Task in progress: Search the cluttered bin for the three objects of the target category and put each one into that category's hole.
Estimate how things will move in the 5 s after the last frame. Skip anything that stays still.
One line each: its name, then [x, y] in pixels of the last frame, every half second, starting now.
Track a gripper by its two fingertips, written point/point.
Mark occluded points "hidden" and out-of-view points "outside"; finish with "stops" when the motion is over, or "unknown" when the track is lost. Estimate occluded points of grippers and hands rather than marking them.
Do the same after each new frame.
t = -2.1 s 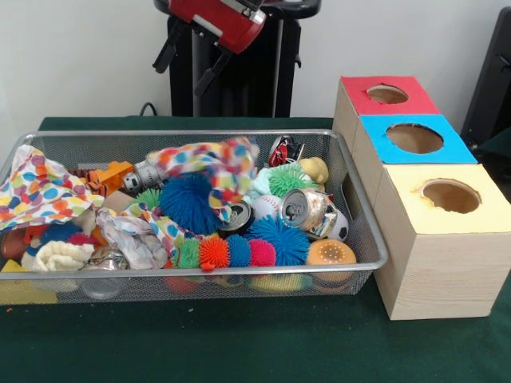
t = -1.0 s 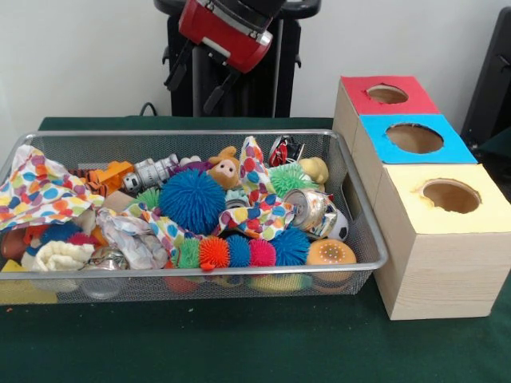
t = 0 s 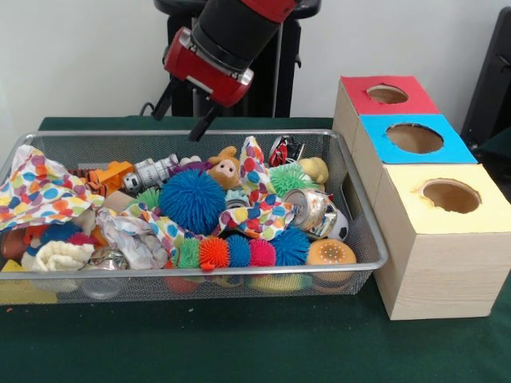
polka-dot wrapping paper: [256, 199] [256, 199] [256, 199] [256, 199] [258, 202] [259, 204] [256, 203] [258, 206] [261, 215] [260, 223] [254, 223]
gripper: [185, 135]/[157, 119] [180, 153]/[152, 138] [190, 175]/[163, 160] [219, 194]/[191, 180] [249, 207]/[221, 194] [253, 206]/[225, 191] [246, 205]/[218, 189] [248, 210]/[221, 194] [252, 229]/[225, 214] [248, 247]/[220, 232] [240, 254]/[212, 240]

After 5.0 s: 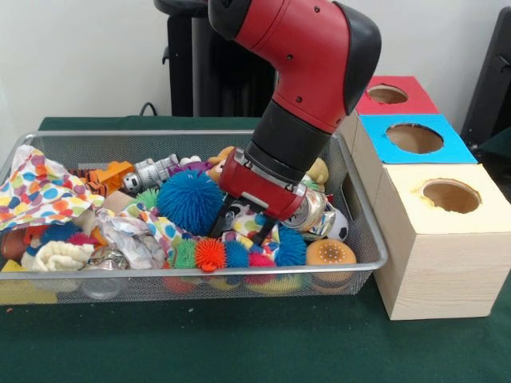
polka-dot wrapping paper: [254, 223] [254, 223] [256, 219] [236, 179] [191, 139] [155, 128] [133, 136] [120, 162] [95, 170] stops
multicolored spiky caterpillar toy: [223, 256] [222, 256] [221, 254] [202, 225] [148, 185] [111, 171] [96, 183] [99, 221] [90, 229] stops
crumpled white dotted paper: [139, 236] [138, 236] [137, 236] [131, 234] [127, 223] [128, 218] [132, 218] [137, 219] stops
gripper: [237, 254]/[215, 243] [227, 251]/[227, 251] [229, 244]/[229, 244] [200, 183]/[200, 183] [128, 142]/[128, 142] [91, 138]/[91, 138] [90, 145]/[90, 145] [118, 158]/[89, 145] [132, 161]/[102, 148] [192, 168]/[162, 157] [242, 166]/[212, 155]

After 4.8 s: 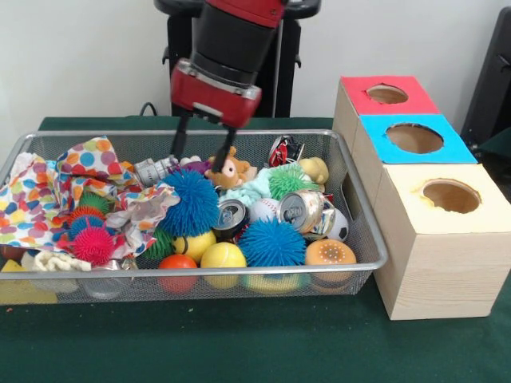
gripper: [204, 169]/[174, 157] [244, 167]/[215, 156] [230, 170]/[202, 157] [222, 175]/[195, 162] [227, 182]/[201, 169] [233, 192]/[208, 179] [235, 196]/[209, 181] [242, 203]/[218, 188] [265, 217]/[240, 201] [277, 229]/[251, 213] [293, 255]/[265, 241]

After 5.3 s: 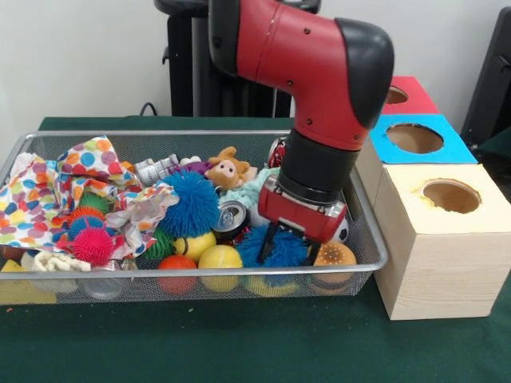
blue spiky ball with eyes: [273, 252] [269, 253] [275, 249] [275, 234] [256, 184] [232, 163] [212, 152] [197, 146] [222, 161] [263, 189] [255, 191]
crushed gold can: [308, 216] [307, 216] [310, 215] [322, 211] [312, 212] stops
crushed black and red can: [231, 223] [228, 225] [233, 227] [235, 227] [235, 228] [238, 233] stops
white baseball: [266, 217] hidden [267, 218] hidden [274, 231] stops
gripper: [292, 279]/[263, 266] [262, 272]/[262, 272] [274, 266]/[274, 266] [268, 226]/[268, 226] [247, 182]/[247, 182] [217, 159]/[217, 159] [189, 146]/[189, 146] [180, 141]/[180, 141] [193, 147]/[180, 139] [204, 153]/[176, 138] [231, 150]/[203, 135]

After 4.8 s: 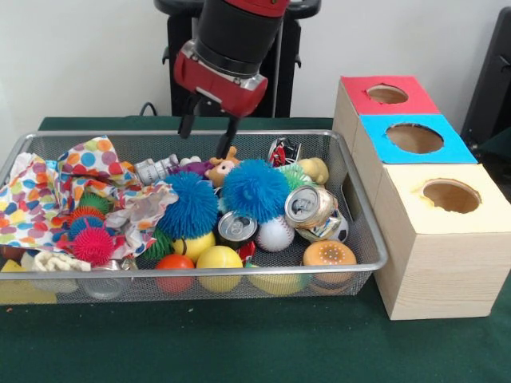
gripper: [210, 153]/[183, 137] [258, 149]/[231, 134] [275, 163]/[249, 148] [269, 192]/[242, 177] [259, 202]/[234, 186] [253, 202]/[228, 185] [261, 200]/[238, 182] [267, 199]/[244, 181] [269, 201]/[246, 183] [270, 189]/[248, 170] [264, 167]/[243, 147]

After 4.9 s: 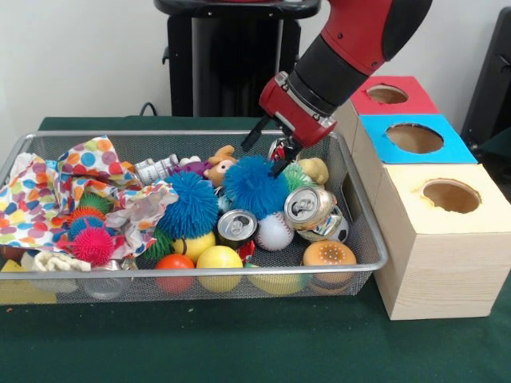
blue spiky ball with eyes: [256, 188] [256, 189] [255, 190] [255, 190] [252, 191] [263, 188] [273, 184] [274, 182] [273, 181] [275, 183] [279, 182]
crushed gold can: [313, 213] [313, 213] [313, 213] [313, 213] [313, 213] [320, 211] [336, 212] stops
gripper: [265, 169]/[244, 149] [265, 162]/[244, 142] [269, 169]/[248, 149] [265, 200]/[243, 182] [247, 222]/[223, 204] [272, 214]/[249, 197] [297, 197]/[273, 181] [302, 192]/[279, 175] [297, 190]/[275, 173] [302, 193]/[279, 177] [307, 191]/[285, 175]

